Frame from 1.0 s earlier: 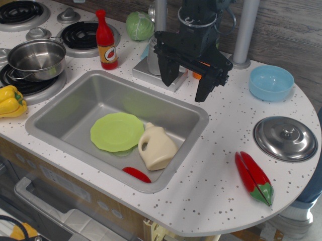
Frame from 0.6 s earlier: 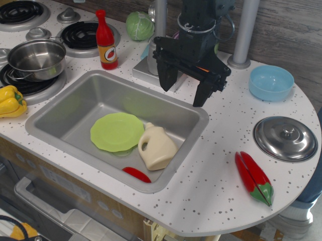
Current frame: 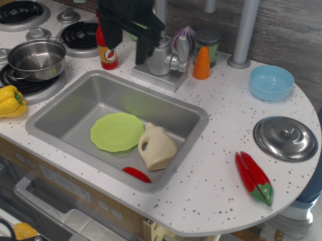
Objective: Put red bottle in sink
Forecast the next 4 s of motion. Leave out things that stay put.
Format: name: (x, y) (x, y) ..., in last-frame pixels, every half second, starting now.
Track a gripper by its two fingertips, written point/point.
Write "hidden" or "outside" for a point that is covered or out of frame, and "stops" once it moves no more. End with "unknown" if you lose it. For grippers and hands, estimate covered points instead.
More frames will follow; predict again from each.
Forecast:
red sauce bottle: (106, 43) (106, 43) (106, 43) (106, 43) (105, 42) (102, 39) (100, 39) (103, 84) (107, 110)
black robot gripper: (111, 48)/(140, 64) (89, 31)/(113, 45) (79, 29)/(101, 44) (82, 28)/(102, 41) (90, 29)/(106, 40) (92, 29)/(103, 37) (89, 27)/(100, 33) (91, 70)/(102, 75) (93, 96)/(103, 99)

